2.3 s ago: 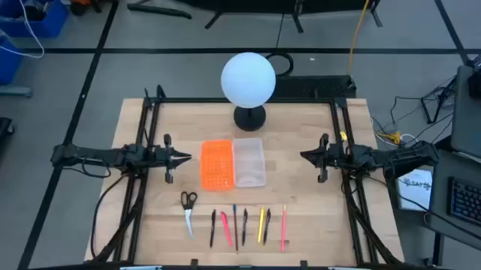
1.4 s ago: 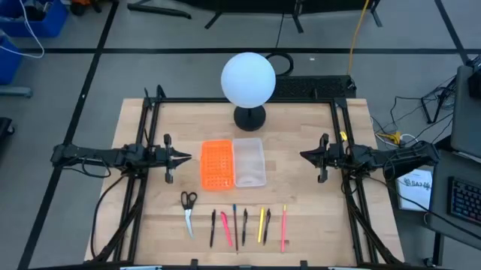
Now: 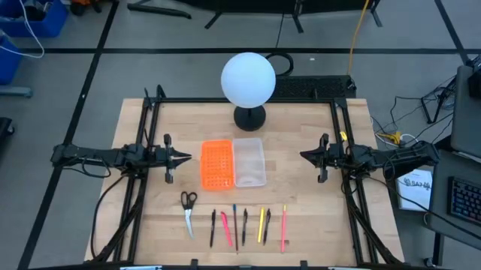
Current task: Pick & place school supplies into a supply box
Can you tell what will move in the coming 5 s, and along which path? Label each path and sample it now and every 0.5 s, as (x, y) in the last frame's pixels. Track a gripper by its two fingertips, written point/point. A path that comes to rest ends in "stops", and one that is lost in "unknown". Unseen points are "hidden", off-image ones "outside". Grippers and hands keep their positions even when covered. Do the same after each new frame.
robot's right gripper: (300, 154)/(300, 154) (300, 154)/(300, 154) (300, 153)/(300, 153) (300, 153)/(300, 153) (302, 140)/(302, 140) (282, 166)/(282, 166) (279, 193)/(280, 193) (279, 203)/(286, 201) (279, 207)/(289, 206) stops

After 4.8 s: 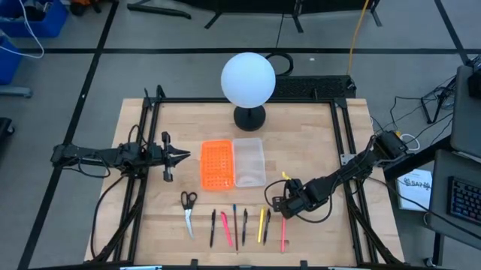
pink pencil: (283, 228) (283, 228) (288, 227) (295, 226) (288, 216) (259, 189) (248, 159) (240, 157) (243, 159) (246, 160) (248, 161)
robot's right gripper: (281, 209)/(290, 208) (280, 214)/(289, 212) (285, 210)/(293, 208) (292, 207)/(293, 206) (283, 204)/(283, 203) (252, 170)/(253, 170) (244, 140)/(244, 140) (237, 139)/(238, 139) (244, 143)/(244, 143) (243, 145)/(244, 145) (245, 147)/(245, 147)

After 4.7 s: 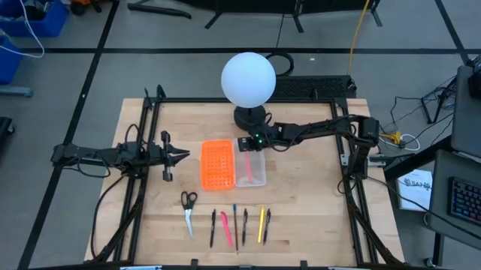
robot's left gripper: (190, 152)/(190, 154) (189, 151)/(190, 153) (190, 151)/(190, 154) (189, 149)/(189, 151) (189, 146)/(189, 148) (188, 142)/(189, 144) (188, 142)/(189, 144) (190, 143)/(190, 144) (190, 155)/(190, 155) (181, 189)/(181, 189) (186, 195)/(190, 196)
robot's right gripper: (243, 144)/(243, 144) (244, 149)/(245, 149) (240, 145)/(244, 144) (245, 140)/(249, 139) (248, 142)/(248, 141) (269, 146)/(269, 146) (282, 151)/(282, 151) (284, 157)/(284, 157) (286, 167)/(286, 167) stops

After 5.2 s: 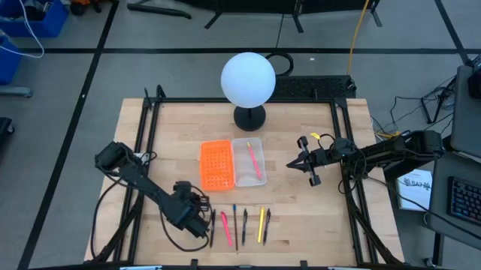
black-handled scissors: (189, 211) (189, 211) (189, 211) (189, 211) (189, 211) (189, 211) (189, 211) (188, 212) (186, 213) (196, 202) (215, 183)
robot's left gripper: (182, 197)/(192, 197) (183, 199)/(192, 198) (185, 193)/(193, 194) (176, 202)/(184, 204) (172, 194)/(183, 195) (184, 196)/(193, 197) (184, 195)/(192, 195) (183, 200)/(191, 200) (187, 197)/(191, 198) (197, 192)/(200, 193) (229, 151)/(232, 151)

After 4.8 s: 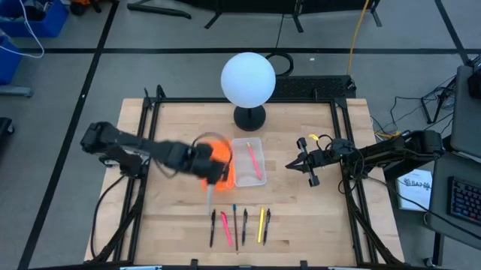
black-handled scissors: (210, 187) (223, 176) (235, 166) (242, 161) (242, 163) stops
robot's left gripper: (215, 170)/(218, 170) (251, 144)/(254, 144) (246, 143)/(248, 143) (240, 145)/(243, 145) (242, 150)/(245, 151) (241, 149)/(250, 150) (233, 148)/(239, 154) (219, 166)/(219, 167) (207, 174)/(207, 174) (202, 158)/(202, 158) (199, 136)/(200, 138)
robot's right gripper: (286, 167)/(286, 167) (286, 167)/(286, 167) (286, 167)/(286, 167) (286, 167)/(286, 167) (286, 167)/(286, 167) (286, 167)/(286, 167) (286, 167)/(286, 167) (287, 166)/(287, 166) (286, 167)/(286, 167) (283, 162)/(283, 162) (266, 167)/(266, 167)

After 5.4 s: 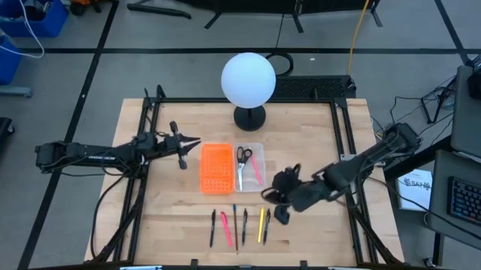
black pen: (267, 226) (267, 226) (267, 226) (267, 226) (267, 226) (268, 227) (272, 230) (282, 234) (277, 223) (259, 187) (250, 162)
robot's right gripper: (265, 198)/(265, 198) (260, 234)/(260, 234) (259, 226)/(265, 224) (264, 232)/(272, 232) (264, 230)/(272, 229) (266, 223)/(273, 222) (283, 230)/(289, 229) (293, 230)/(295, 229) (280, 226)/(280, 226) (251, 173)/(251, 173) (248, 163)/(249, 163)

